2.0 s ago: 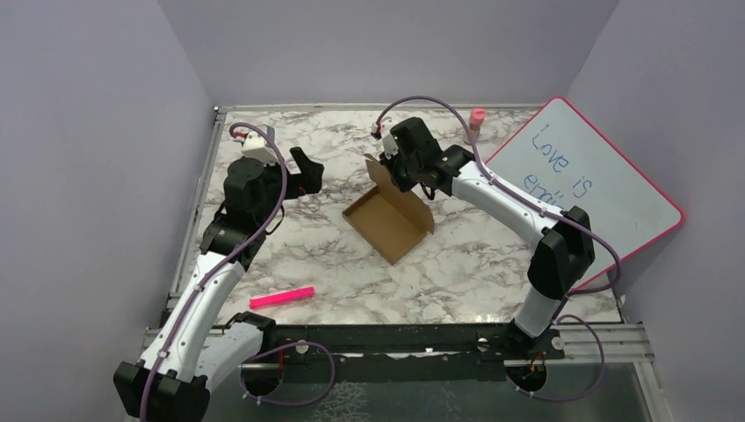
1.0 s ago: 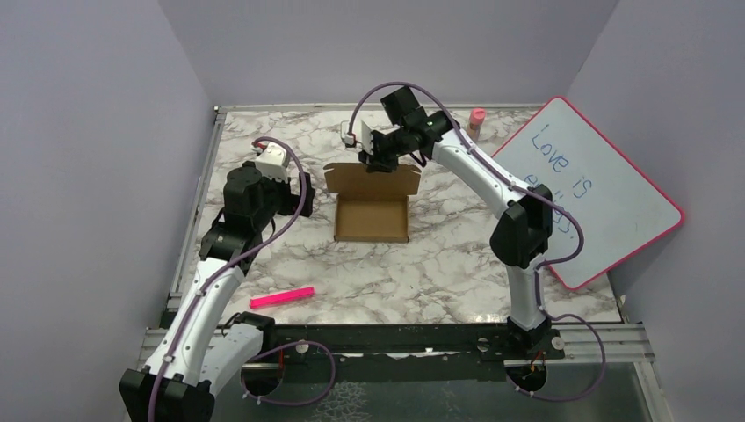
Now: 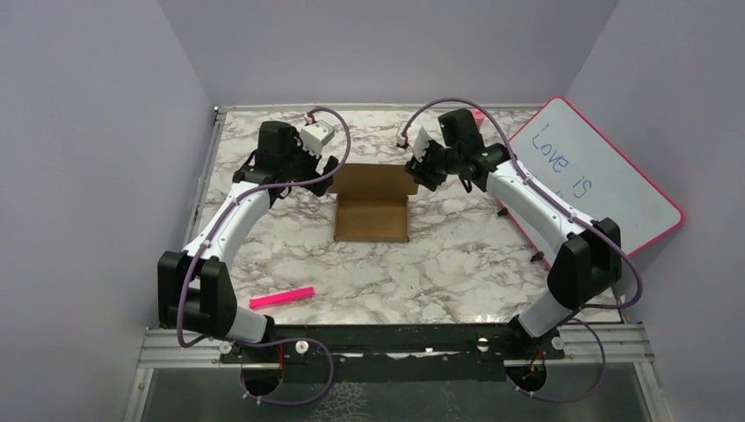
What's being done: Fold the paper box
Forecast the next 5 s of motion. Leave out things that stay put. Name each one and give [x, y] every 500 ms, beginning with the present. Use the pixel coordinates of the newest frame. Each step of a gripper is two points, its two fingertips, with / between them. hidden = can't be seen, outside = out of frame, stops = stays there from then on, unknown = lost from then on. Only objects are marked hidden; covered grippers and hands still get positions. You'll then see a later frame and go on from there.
robot's left gripper: [306, 162]/[331, 180] [319, 160]/[332, 181] [328, 167]/[335, 182] [333, 175]/[335, 179] [334, 177]/[334, 177] [334, 173]/[334, 173] [338, 175]/[338, 175] [334, 176]/[334, 176] [332, 178]/[334, 178] [331, 184]/[334, 183] [332, 190]/[336, 189]
robot's right gripper: [414, 180]/[421, 165] [417, 176]/[422, 165] [414, 180]/[417, 172] [412, 182]/[413, 179] [413, 179]/[413, 179] [414, 171]/[415, 170] [414, 174]/[414, 174] [411, 176]/[411, 176] [410, 178]/[410, 178] [408, 182]/[408, 182] [408, 187]/[409, 187]

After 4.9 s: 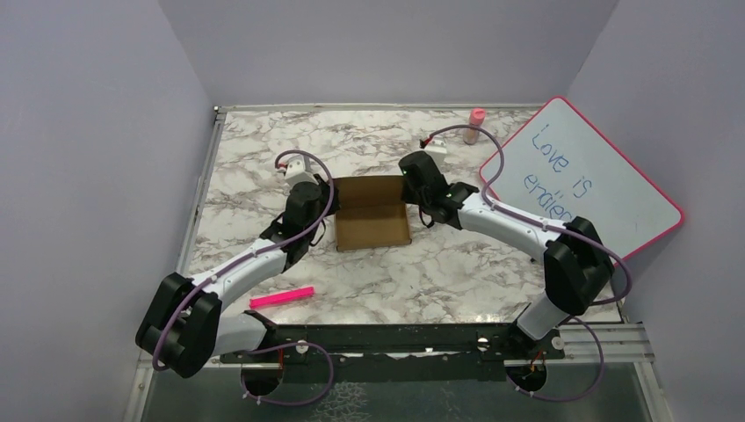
robot's left gripper: [332, 190]/[336, 189] [326, 200]/[335, 198] [314, 194]/[329, 193] [312, 188]/[327, 189] [326, 190]/[338, 196] [321, 181]/[332, 190] [329, 183]/[334, 188] [333, 183]/[334, 183] [338, 177]/[339, 177] [339, 174]/[343, 173] [339, 179]/[345, 177]
robot's right gripper: [408, 187]/[409, 187] [409, 196]/[416, 196] [418, 195]/[429, 192] [416, 192]/[428, 184] [410, 192]/[419, 184] [412, 190]/[418, 184] [412, 188]/[414, 186] [411, 185]/[412, 185] [413, 177]/[413, 177] stops

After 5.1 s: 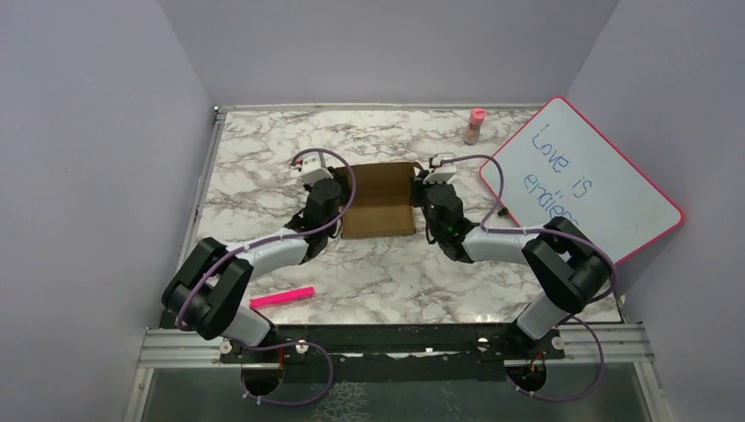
robot's left gripper: [340, 179]/[346, 177] [343, 185]/[349, 183] [347, 205]/[355, 202] [346, 204]/[359, 201] [310, 211]/[324, 206] [307, 210]/[318, 203] [319, 200]/[328, 194] [325, 197]/[333, 191] [328, 195]/[335, 189] [329, 202]/[338, 195] [314, 212]/[329, 203]
robot's right gripper: [410, 177]/[411, 176] [412, 182]/[413, 182] [409, 195]/[410, 196] [406, 195]/[407, 195] [406, 194]/[408, 194] [406, 195]/[407, 195] [406, 195]/[407, 195] [405, 196]/[406, 196] [405, 195]/[407, 195] [405, 196]/[408, 195] [410, 206]/[427, 205]

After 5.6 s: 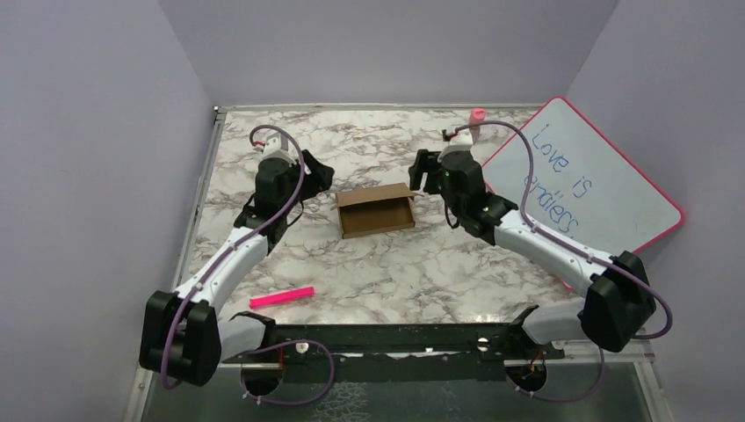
robot's left gripper: [312, 177]/[332, 170] [333, 205]/[350, 201] [334, 224]/[350, 221] [341, 230]/[353, 228] [341, 227]/[357, 225] [345, 236]/[359, 234] [348, 235]/[358, 234] [340, 232]/[357, 228] [347, 230]/[364, 227] [355, 212]/[369, 211] [349, 205]/[367, 204]
robot's right gripper: [412, 169]/[438, 168] [402, 194]/[423, 191] [404, 216]/[422, 213] [405, 219]/[418, 218] [413, 222]/[426, 221] [412, 228]/[421, 227] [414, 227]/[422, 226] [415, 224]/[428, 222] [412, 229]/[425, 227] [409, 235]/[421, 232] [408, 234]/[422, 229]

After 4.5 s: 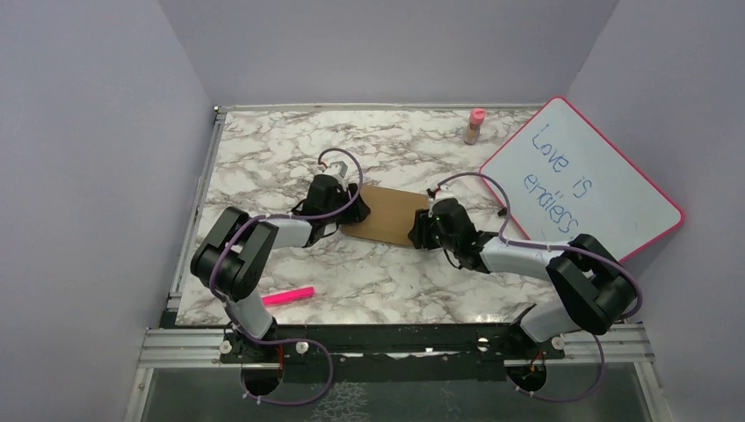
robot's left gripper: [355, 212]/[370, 211] [349, 205]/[366, 203] [334, 217]/[353, 212] [336, 239]/[353, 232] [342, 239]/[357, 230] [346, 237]/[359, 228] [353, 236]/[362, 227] [358, 233]/[365, 225] [357, 236]/[365, 227] [364, 216]/[370, 210] [369, 208]/[373, 203]
robot's right gripper: [409, 235]/[421, 232] [407, 234]/[422, 229] [393, 206]/[413, 197] [404, 190]/[417, 186] [400, 200]/[406, 200] [401, 208]/[404, 208] [402, 208]/[404, 209] [406, 208]/[407, 209] [408, 207]/[409, 208] [410, 205]/[411, 206] [403, 212]/[404, 212]

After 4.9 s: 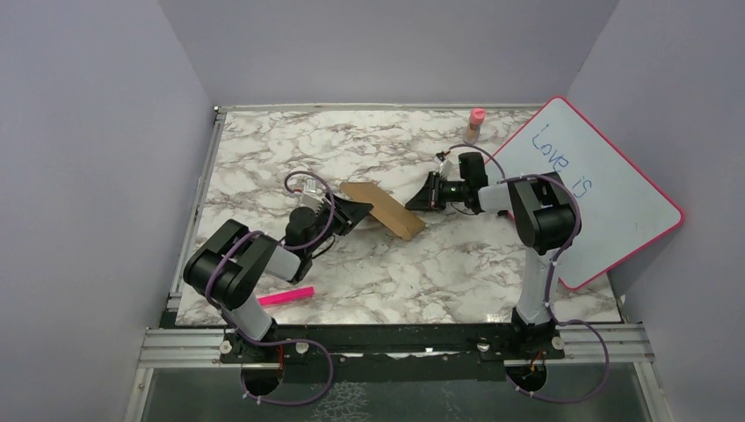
brown cardboard box: [383, 210] [381, 217] [378, 219] [378, 219] [378, 219] [378, 219] [378, 219] [378, 214] [370, 216] stops
robot's left gripper: [368, 209]/[372, 205] [371, 207]/[374, 203] [363, 214]/[368, 210] [342, 207]/[350, 202] [319, 208]/[338, 200] [279, 176]/[314, 176] [265, 186]/[301, 188] [262, 185]/[299, 187] [262, 185]/[300, 189] [263, 186]/[300, 191] [270, 187]/[306, 194]
robot's right gripper: [406, 208]/[408, 208] [389, 224]/[390, 224] [387, 223]/[390, 223] [405, 196]/[414, 196] [391, 186]/[414, 176] [361, 207]/[386, 190] [369, 215]/[387, 200] [374, 212]/[381, 203] [364, 214]/[366, 204] [366, 220]/[364, 204] [361, 212]/[366, 183]

